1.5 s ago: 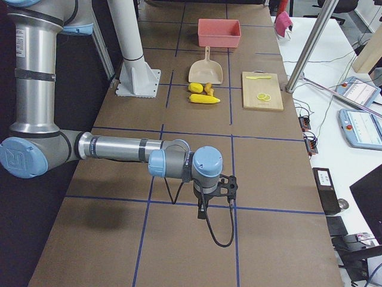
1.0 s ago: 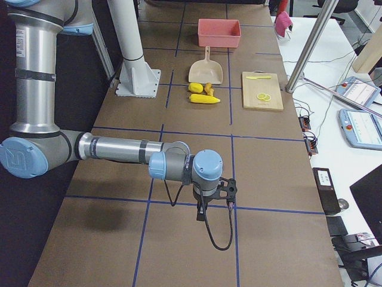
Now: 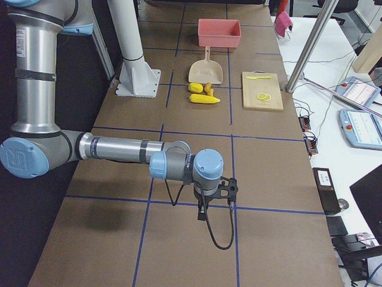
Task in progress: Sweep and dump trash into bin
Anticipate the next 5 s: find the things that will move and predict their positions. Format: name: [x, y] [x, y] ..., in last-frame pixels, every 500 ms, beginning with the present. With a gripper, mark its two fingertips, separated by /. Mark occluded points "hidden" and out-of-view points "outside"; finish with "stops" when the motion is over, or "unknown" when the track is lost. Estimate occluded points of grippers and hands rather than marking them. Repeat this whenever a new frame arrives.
robot's left gripper: outside outside outside outside [229, 4]/[223, 9] [233, 5]/[223, 10] [227, 19]/[216, 21] [219, 33]/[207, 32] [216, 39]/[203, 39] [214, 42]/[201, 41] [213, 42]/[200, 41]
robot's right gripper: [204, 193]/[202, 215] [205, 192]/[203, 214] [206, 192]/[203, 214] [207, 187]/[206, 209] [210, 179]/[208, 200] [215, 168]/[215, 188] [215, 158]/[216, 178] [213, 151]/[211, 170] [209, 141]/[205, 158] [193, 149]/[189, 165] [186, 153]/[183, 168]

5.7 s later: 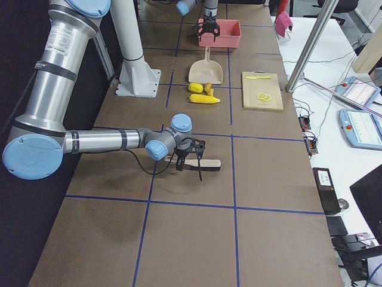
beige hand brush with black bristles: [197, 164] [196, 166] [197, 161] [198, 155] [201, 146] [205, 138] [207, 133] [207, 132] stops
robot's left gripper: [213, 42]/[200, 41] [213, 41]/[200, 41] [213, 41]/[200, 41] [213, 43]/[201, 42] [215, 48]/[203, 47] [215, 51]/[203, 50] [213, 54]/[201, 53] [213, 57]/[202, 56] [210, 57]/[204, 57] [212, 55]/[208, 55] [210, 51]/[205, 51]
robot's right gripper: [184, 157]/[181, 169] [183, 161]/[182, 166] [184, 159]/[183, 163] [184, 149]/[182, 153] [188, 137]/[187, 141] [191, 131]/[190, 134] [192, 129]/[191, 133] [193, 127]/[192, 131] stops

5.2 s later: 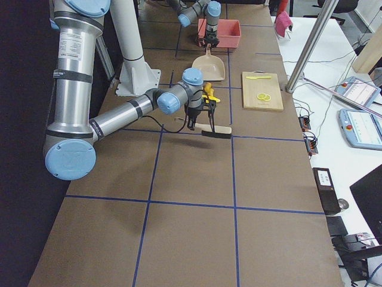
beige hand brush with black bristles: [208, 129] [209, 123] [210, 118] [208, 112] [200, 106] [195, 103] [193, 103] [190, 103] [192, 97] [193, 92] [194, 85]
yellow toy corn cob: [204, 99] [204, 99] [204, 99] [204, 99] [204, 99] [204, 99] [204, 99] [205, 99] [206, 94] [207, 89] [207, 83]
yellow toy lemon: hidden hidden hidden hidden [196, 88] [196, 88] [196, 88] [196, 88] [196, 87] [197, 84] [197, 79]
tan toy ginger root: [209, 90] [209, 90] [209, 90] [209, 90] [209, 90] [209, 90] [209, 90] [209, 90] [211, 89] [213, 85] [215, 78]
robot's right gripper: [193, 126]/[192, 129] [195, 122]/[194, 126] [196, 117]/[196, 121] [194, 106]/[193, 109] [186, 100]/[186, 103] [179, 100]/[178, 103] [178, 101]/[177, 104] [177, 99]/[177, 102] [178, 93]/[177, 95] [181, 89]/[180, 92] [182, 82]/[181, 84]

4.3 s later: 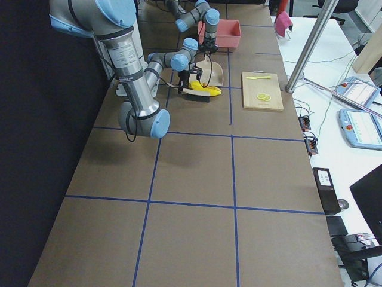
beige hand brush with black bristles: [192, 94] [194, 87] [195, 82] [196, 79] [198, 78] [200, 79] [203, 79] [204, 78] [206, 78] [207, 79] [208, 85]
beige dustpan: [207, 72] [207, 72] [207, 73] [207, 73] [207, 74] [207, 74] [208, 75] [208, 75] [208, 74] [210, 69] [216, 56]
yellow toy corn cob: [207, 91] [207, 85] [207, 80] [208, 77] [208, 76] [209, 75] [210, 74] [210, 73] [211, 73] [213, 68] [218, 55]
yellow toy lemon: [196, 86] [197, 81] [198, 76] [199, 73] [201, 72] [201, 72] [202, 72] [203, 71] [203, 71] [205, 66] [209, 54]
tan toy ginger root: [212, 88] [214, 80] [215, 75] [215, 74] [216, 75] [217, 76] [218, 77] [218, 76] [218, 75] [220, 70] [226, 57]
robot's left gripper: [208, 56]/[204, 56] [209, 57]/[204, 57] [209, 57]/[205, 57] [209, 57]/[205, 57] [208, 58]/[204, 58] [209, 60]/[205, 60] [210, 60]/[205, 60] [208, 62]/[204, 61] [208, 62]/[204, 61] [210, 61]/[206, 61] [215, 51]/[211, 51]
robot's right gripper: [180, 91]/[179, 93] [182, 84]/[181, 87] [182, 79]/[182, 82] [183, 76]/[183, 79] [185, 74]/[184, 77] [187, 74]/[187, 77] [189, 76]/[188, 79] [191, 75]/[190, 78] [192, 74]/[191, 77] [192, 77]/[191, 80] [195, 84]/[194, 87]

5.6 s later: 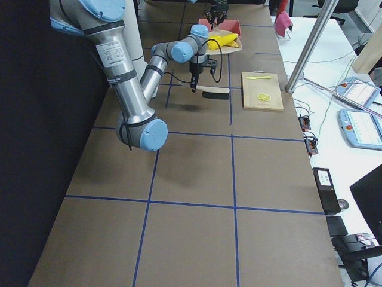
beige hand brush with black bristles: [209, 91] [209, 97] [210, 103] [209, 109] [208, 115] [206, 119] [206, 119] [205, 122] [203, 126] [201, 130] [200, 134]
beige dustpan: [222, 41] [224, 27] [226, 12] [227, 6] [228, 3] [228, 1] [227, 1] [225, 2] stops
yellow toy corn cob: [223, 41] [224, 27] [225, 12] [225, 7] [225, 3] [226, 1] [226, 3] [224, 11] [221, 26] [219, 35] [219, 36]
yellow toy lemon: [214, 40] [215, 26] [216, 12] hidden hidden hidden [220, 1] [219, 9] [217, 22] [216, 31] hidden
tan toy ginger root: [232, 43] [233, 29] [234, 15] hidden hidden hidden hidden hidden hidden [214, 30] [215, 31]
robot's left gripper: [216, 30]/[212, 30] [215, 17]/[210, 17] [216, 5]/[212, 5] outside outside outside outside outside outside outside outside
robot's right gripper: [194, 89]/[193, 92] [194, 94]/[193, 97] [196, 100]/[195, 103] [191, 112]/[190, 115] [190, 116]/[189, 119] [190, 117]/[189, 120] [190, 117]/[189, 121] [189, 118]/[189, 121] [187, 121]/[187, 125] [185, 126]/[184, 130] [184, 127]/[183, 131]

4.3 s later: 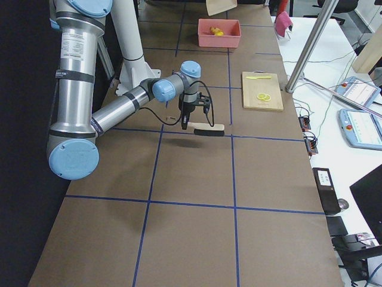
beige hand brush with black bristles: [201, 128] [200, 133] [199, 137] [198, 143] [195, 151] [192, 158] stops
beige dustpan: [221, 4] [224, 4] [226, 4] [229, 5] [230, 7] [232, 9] [231, 12] [229, 18] [225, 25] [217, 37] [209, 49]
robot's left gripper: outside outside outside outside outside outside outside [221, 1]/[217, 2] [219, 10]/[215, 10] [213, 23]/[208, 23] [209, 37]/[205, 37]
robot's right gripper: [185, 125]/[184, 129] [184, 127]/[184, 130] [182, 130]/[182, 133] [183, 142]/[183, 146] [183, 151]/[183, 155] [177, 154]/[176, 158] [174, 157]/[174, 161] [176, 154]/[175, 161] [184, 146]/[181, 161] [199, 141]/[195, 157] [205, 137]/[201, 154]

